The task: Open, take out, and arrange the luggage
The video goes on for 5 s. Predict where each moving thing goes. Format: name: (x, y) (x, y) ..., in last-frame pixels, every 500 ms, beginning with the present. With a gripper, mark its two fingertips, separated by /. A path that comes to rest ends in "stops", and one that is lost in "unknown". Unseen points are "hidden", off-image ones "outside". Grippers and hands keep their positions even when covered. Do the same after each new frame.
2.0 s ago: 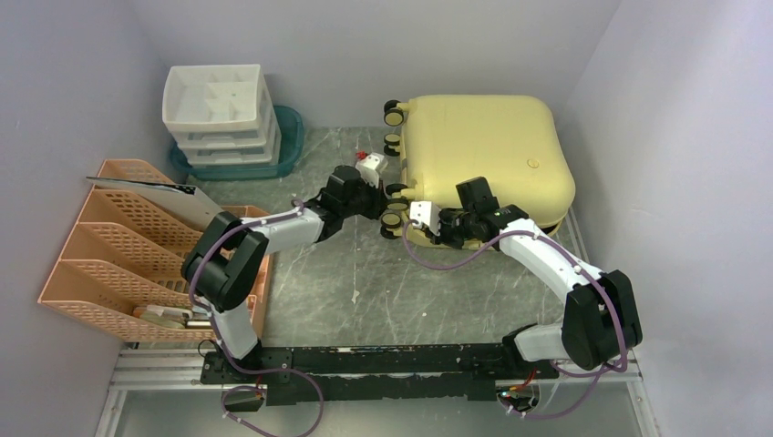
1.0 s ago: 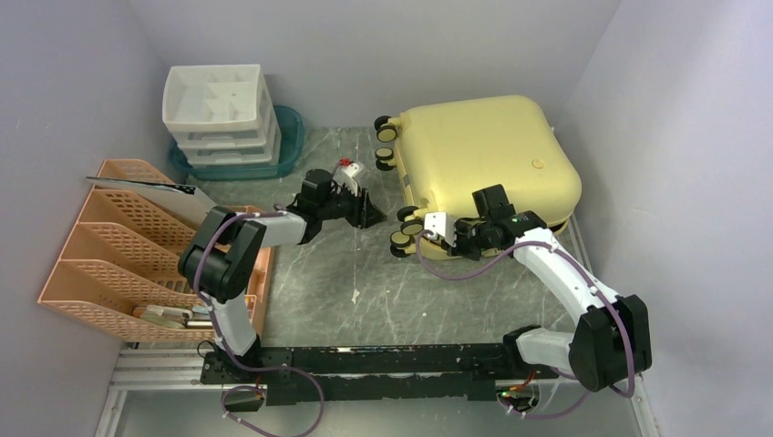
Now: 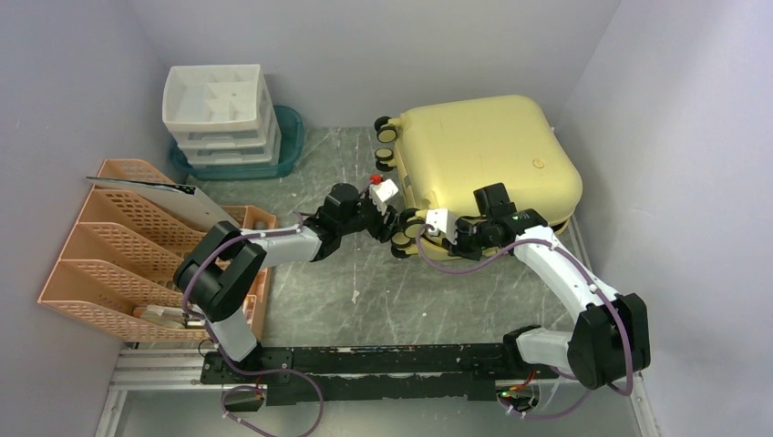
yellow hard-shell suitcase: (483, 175) (484, 175) (485, 174) (485, 174) (484, 174) (482, 176) (476, 181) (470, 186) stops
robot's left gripper: (394, 209)/(406, 225) (401, 216)/(408, 227) (411, 221)/(412, 222) (409, 216)/(410, 216) (398, 196)/(398, 196) (389, 167)/(389, 167) (377, 183)/(377, 183) (366, 198)/(366, 198) (367, 201)/(367, 201) stops
robot's right gripper: (449, 255)/(449, 252) (449, 255)/(450, 252) (450, 255)/(450, 252) (451, 250)/(451, 249) (450, 249)/(450, 248) (452, 250)/(452, 250) (463, 260)/(463, 260) (468, 272)/(467, 241) (394, 194)/(397, 163) (359, 173)/(363, 138) (367, 179)/(364, 144)

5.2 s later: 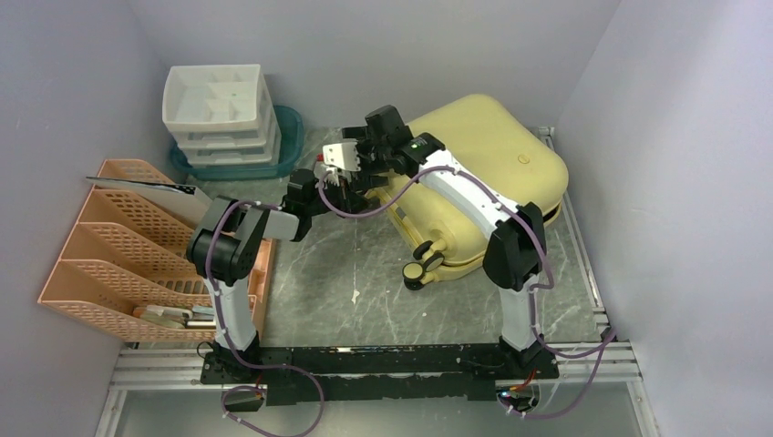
robot's left gripper: (371, 204)/(371, 204) (371, 204)/(371, 204) (370, 203)/(370, 203) (369, 201)/(369, 201) (361, 186)/(361, 186) (364, 169)/(364, 169) (378, 158)/(378, 158) (386, 159)/(386, 159) (363, 159)/(382, 159) (335, 171)/(359, 170) (325, 198)/(350, 212)
robot's right gripper: (365, 177)/(361, 142) (364, 183)/(357, 152) (362, 175)/(358, 152) (360, 176)/(358, 153) (356, 181)/(356, 157) (355, 179)/(355, 158) (359, 177)/(359, 177) (368, 181)/(368, 180) (374, 182)/(375, 166) (416, 131)/(443, 102) (514, 119)/(553, 114)

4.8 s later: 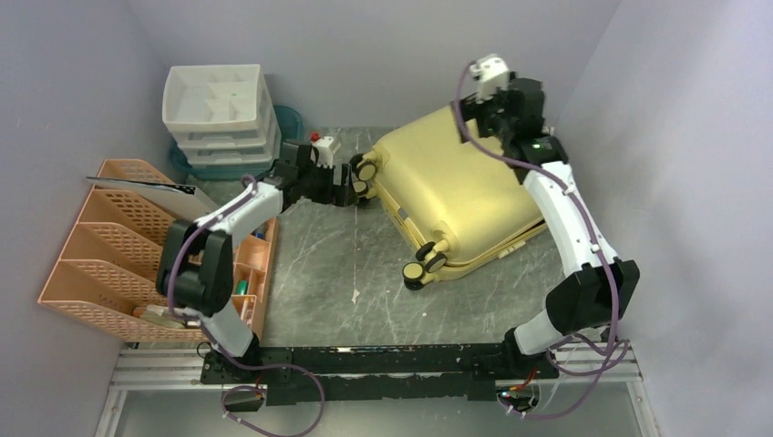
robot's left gripper: (333, 194)/(358, 199) (321, 198)/(345, 220) (344, 196)/(365, 224) (350, 197)/(368, 227) (363, 218)/(372, 250) (359, 209)/(371, 241) (347, 195)/(368, 218) (355, 177)/(379, 197) (357, 172)/(382, 189) (362, 166)/(388, 184) (324, 185)/(347, 214)
robot's right gripper: (458, 119)/(493, 102) (544, 131)/(583, 133) (550, 143)/(578, 151) (553, 138)/(566, 143) (550, 136)/(555, 137) (541, 158)/(544, 157) (542, 178)/(546, 176) (555, 165)/(559, 164) (549, 130)/(553, 129) (512, 120)/(532, 114) (492, 207)/(503, 180)

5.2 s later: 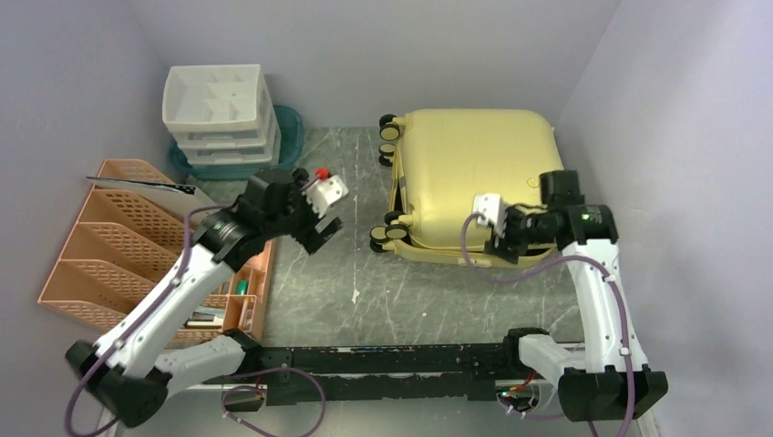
robot's left gripper: (310, 200)/(332, 232) (300, 217)/(321, 249) (298, 215)/(320, 245) (306, 190)/(328, 220) (287, 193)/(316, 218) (295, 213)/(323, 231) (295, 210)/(324, 225) (284, 217)/(315, 227) (270, 218)/(302, 226) (266, 216)/(298, 222) (268, 209)/(299, 214)
robot's right gripper: (484, 252)/(487, 227) (493, 276)/(495, 263) (499, 266)/(502, 256) (493, 256)/(498, 243) (467, 227)/(481, 201) (464, 208)/(484, 180) (459, 205)/(482, 177) (458, 205)/(481, 177) (463, 205)/(487, 175) (463, 209)/(486, 179) (474, 217)/(494, 183)

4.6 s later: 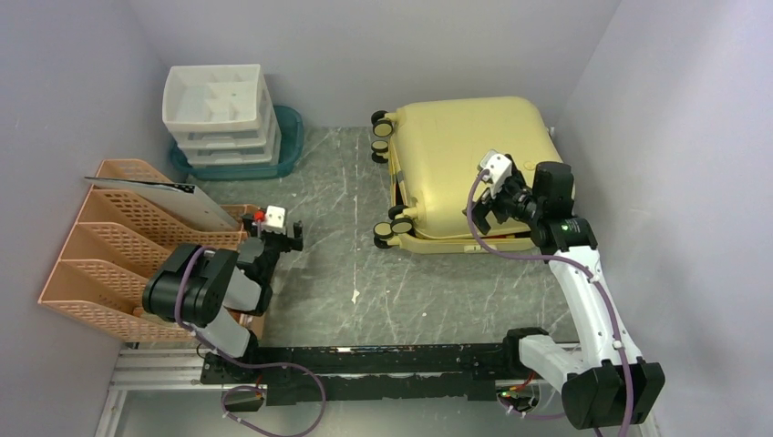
robot's left gripper: (268, 214)/(300, 220) (268, 209)/(299, 214) (268, 209)/(299, 214) (268, 209)/(299, 214) (268, 209)/(299, 214) (268, 209)/(299, 215) (268, 209)/(300, 215) (284, 185)/(313, 202) (378, 181)/(388, 215) (398, 206)/(402, 240) (400, 213)/(403, 229)
robot's right gripper: (464, 210)/(487, 180) (479, 223)/(496, 188) (509, 235)/(521, 199) (512, 230)/(528, 193) (507, 236)/(518, 199) (419, 227)/(416, 188) (412, 226)/(404, 190) (416, 209)/(416, 168) (477, 188)/(501, 154) (477, 190)/(503, 158) (469, 207)/(489, 170)

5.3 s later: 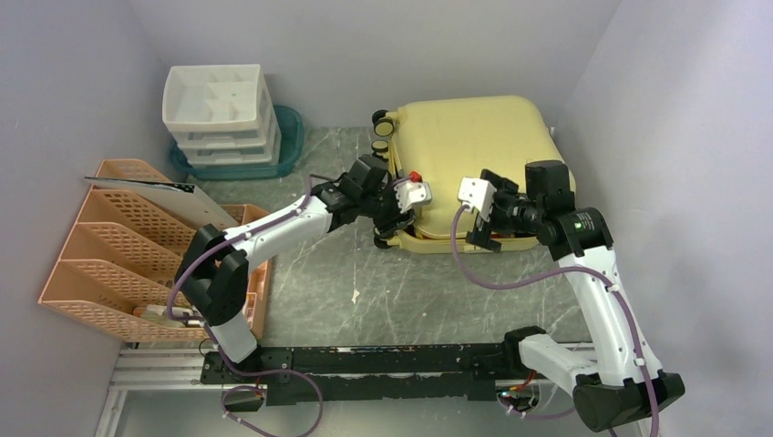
yellow hard-shell suitcase: (478, 174) (483, 168) (484, 164) (482, 159) (480, 154) (477, 148) (476, 146) (476, 142) (475, 137) (473, 132) (472, 130)
robot's left gripper: (402, 208)/(406, 225) (411, 174)/(420, 192) (408, 149)/(419, 166) (393, 121)/(407, 139) (381, 106)/(397, 123) (380, 99)/(395, 116) (379, 95)/(394, 113) (377, 90)/(393, 107) (344, 70)/(378, 91) (305, 119)/(340, 135) (348, 173)/(371, 192)
robot's right gripper: (469, 234)/(478, 194) (468, 240)/(468, 232) (470, 222)/(475, 193) (473, 183)/(482, 145) (478, 138)/(493, 104) (471, 136)/(478, 97) (466, 130)/(471, 94) (464, 98)/(466, 87) (464, 67)/(465, 65) (461, 42)/(462, 40) (463, 37)/(464, 35)

